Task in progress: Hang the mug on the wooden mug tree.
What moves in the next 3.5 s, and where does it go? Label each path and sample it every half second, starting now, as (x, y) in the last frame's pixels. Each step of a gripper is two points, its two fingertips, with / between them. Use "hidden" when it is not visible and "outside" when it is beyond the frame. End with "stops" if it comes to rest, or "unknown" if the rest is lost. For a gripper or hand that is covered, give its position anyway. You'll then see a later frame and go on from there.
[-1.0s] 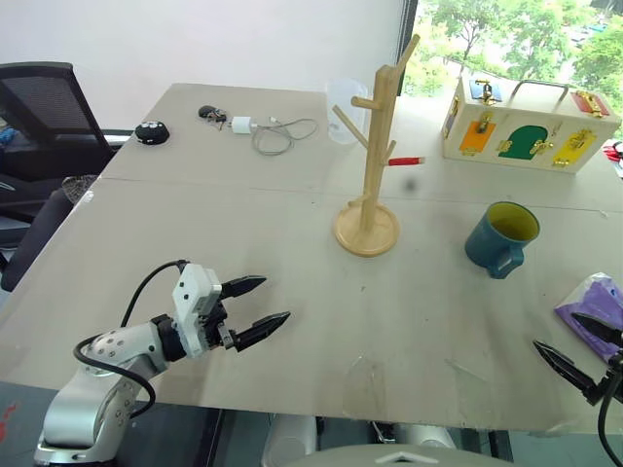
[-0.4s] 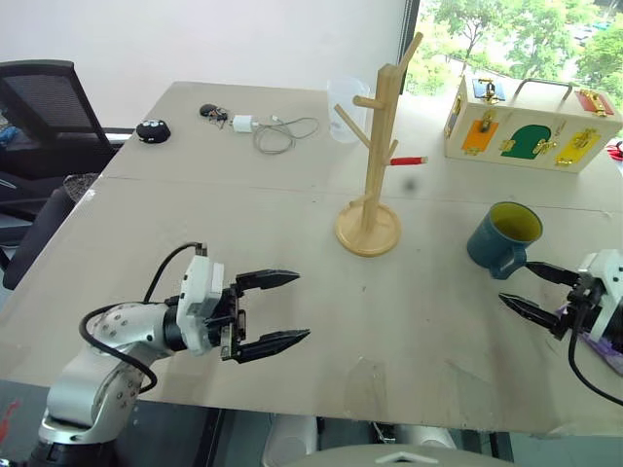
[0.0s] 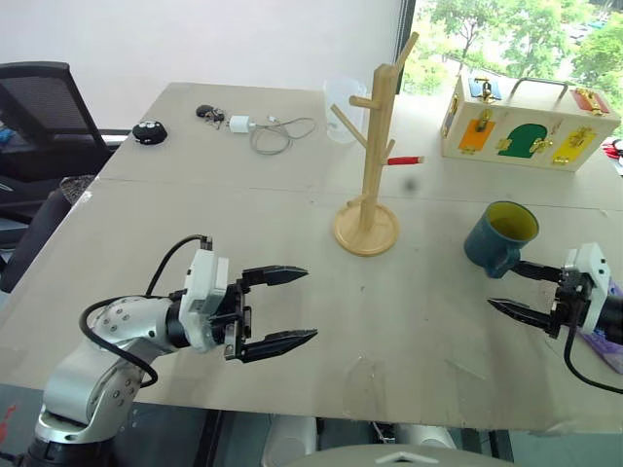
teal mug with yellow interior: (502, 238) (502, 238) (503, 240) (495, 217) (476, 161) (438, 144) (416, 162) (411, 187)
left gripper: (309, 272)/(318, 332) (303, 273)/(312, 333) (309, 275)/(321, 340) (301, 271)/(318, 331) (264, 252)/(286, 303) (252, 242)/(279, 293) (243, 246)/(273, 291) (240, 246)/(273, 287)
right gripper: (505, 266)/(488, 300) (490, 264)/(478, 294) (483, 268)/(476, 275) (468, 247)/(462, 255) (446, 203)/(439, 211) (414, 185)/(407, 194) (410, 176)/(399, 196) (425, 165)/(410, 198)

